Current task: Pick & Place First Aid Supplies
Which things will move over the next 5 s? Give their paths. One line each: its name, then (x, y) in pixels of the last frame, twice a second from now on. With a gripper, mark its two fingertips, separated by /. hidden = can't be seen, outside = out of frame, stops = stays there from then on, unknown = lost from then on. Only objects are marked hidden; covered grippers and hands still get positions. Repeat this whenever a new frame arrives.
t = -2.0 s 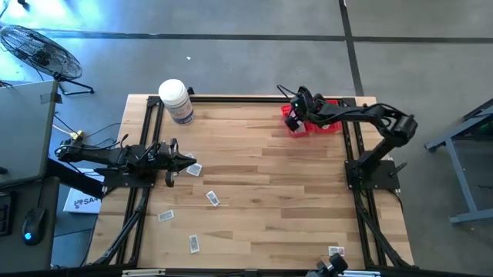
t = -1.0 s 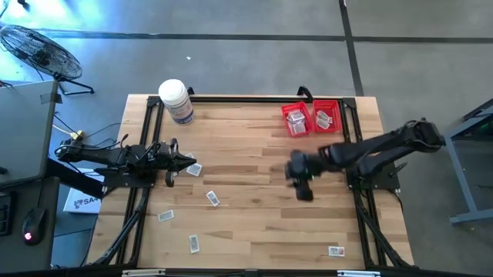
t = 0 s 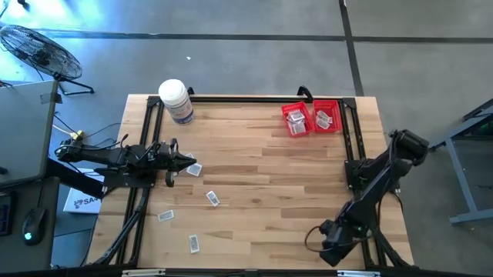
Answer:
small white packet: hidden hidden hidden hidden (280, 221) (274, 206) (270, 198) hidden hidden hidden hidden
robot's right gripper: (342, 259)/(346, 256) (340, 259)/(343, 256) (308, 245)/(310, 242) (282, 227)/(281, 223) (290, 226)/(289, 222) (284, 222)/(283, 218) (271, 202)/(271, 198) (264, 192)/(264, 188) (262, 189)/(262, 185) (263, 189)/(263, 186) (263, 185)/(263, 185)

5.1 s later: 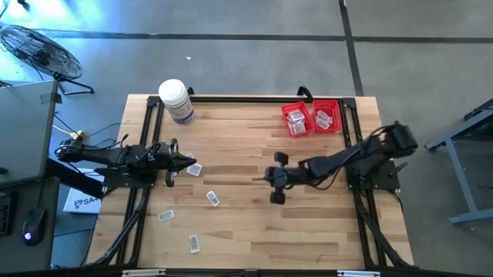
robot's right gripper: (263, 179)/(263, 179) (275, 160)/(275, 160) (301, 117)/(301, 117) (321, 112)/(321, 112) (321, 115)/(322, 115) (305, 113)/(310, 111) (259, 145)/(260, 140) (243, 175)/(242, 169) (240, 182)/(241, 176) stops

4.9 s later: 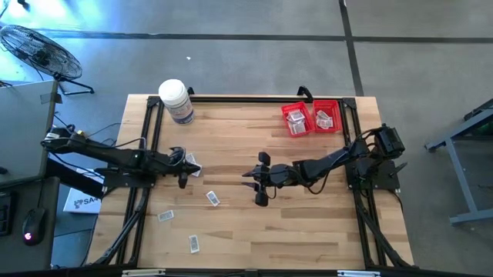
small white packet: (194, 169) (194, 169) (194, 169) (194, 169) (196, 170) (196, 172) (196, 173) (196, 174) (201, 173) (215, 166) (222, 166)
robot's left gripper: (200, 168)/(200, 168) (188, 164)/(189, 165) (189, 161)/(192, 163) (190, 163)/(194, 166) (192, 166)/(195, 168) (191, 169)/(194, 172) (190, 169)/(193, 172) (190, 170)/(190, 170) (201, 166)/(201, 166) (216, 160)/(216, 160) (222, 162)/(222, 162)
robot's right gripper: (242, 183)/(242, 177) (243, 181)/(244, 175) (243, 181)/(244, 175) (243, 181)/(244, 175) (244, 181)/(244, 175) (244, 181)/(245, 175) (244, 181)/(245, 175) (245, 180)/(246, 174) (245, 181)/(246, 175) (235, 178)/(238, 169) (223, 172)/(227, 165)

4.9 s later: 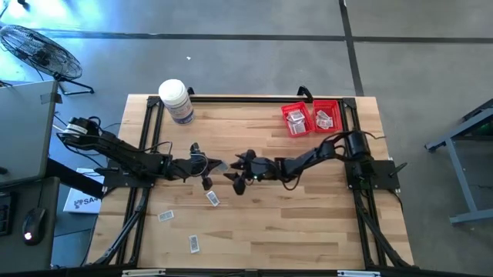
small white packet: (222, 166) (225, 165) (229, 165) hidden hidden hidden hidden hidden (297, 116) stops
robot's left gripper: (222, 162)/(222, 162) (223, 162)/(223, 162) (221, 161)/(223, 167) (219, 160)/(222, 167) (215, 142)/(220, 149) (218, 126)/(223, 132) (224, 125)/(229, 131) (197, 143)/(203, 148) (188, 154)/(195, 157) (188, 160)/(195, 163) (191, 161)/(195, 164)
robot's right gripper: (224, 174)/(228, 166) (223, 168)/(224, 166) (228, 167)/(228, 166) (254, 142)/(254, 142) (294, 109)/(294, 109) (299, 109)/(299, 109) (298, 115)/(301, 113) (287, 119)/(293, 114) (266, 152)/(270, 145) (266, 146)/(271, 139) (266, 143)/(271, 136)

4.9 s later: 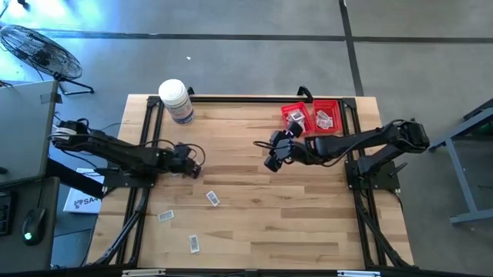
small white packet: hidden hidden (204, 156) (217, 155) (230, 158) (233, 158) hidden hidden hidden hidden hidden
robot's left gripper: (191, 161)/(196, 164) (191, 162)/(193, 162) (201, 152)/(201, 152) (217, 147)/(217, 147) (229, 152)/(229, 152) (233, 154)/(233, 154) (231, 154)/(233, 156) (218, 140)/(223, 149) (217, 142)/(222, 151) stops
robot's right gripper: (266, 144)/(271, 137) (267, 142)/(271, 135) (249, 158)/(252, 151) (233, 163)/(234, 155) (232, 164)/(234, 157) (232, 160)/(232, 158) (233, 161)/(233, 160) (268, 138)/(268, 138) (323, 115)/(323, 115) (327, 118)/(327, 118) (326, 117)/(330, 115)

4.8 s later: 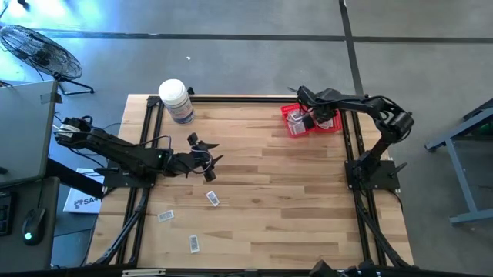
robot's left gripper: (219, 145)/(223, 155) (203, 144)/(208, 153) (183, 160)/(189, 167) (173, 169)/(180, 175) (169, 168)/(175, 173) (163, 171)/(167, 176) (174, 170)/(178, 176) (179, 171)/(182, 177) (180, 170)/(183, 176) (183, 172)/(183, 173) (187, 166)/(187, 166)
robot's right gripper: (326, 117)/(329, 115) (328, 109)/(332, 106) (305, 112)/(309, 110) (291, 121)/(295, 118) (289, 123)/(293, 120) (289, 124)/(293, 121) (290, 122)/(294, 119) (290, 123)/(293, 120) (289, 124)/(292, 121) (282, 129)/(285, 126) (268, 141)/(271, 137)

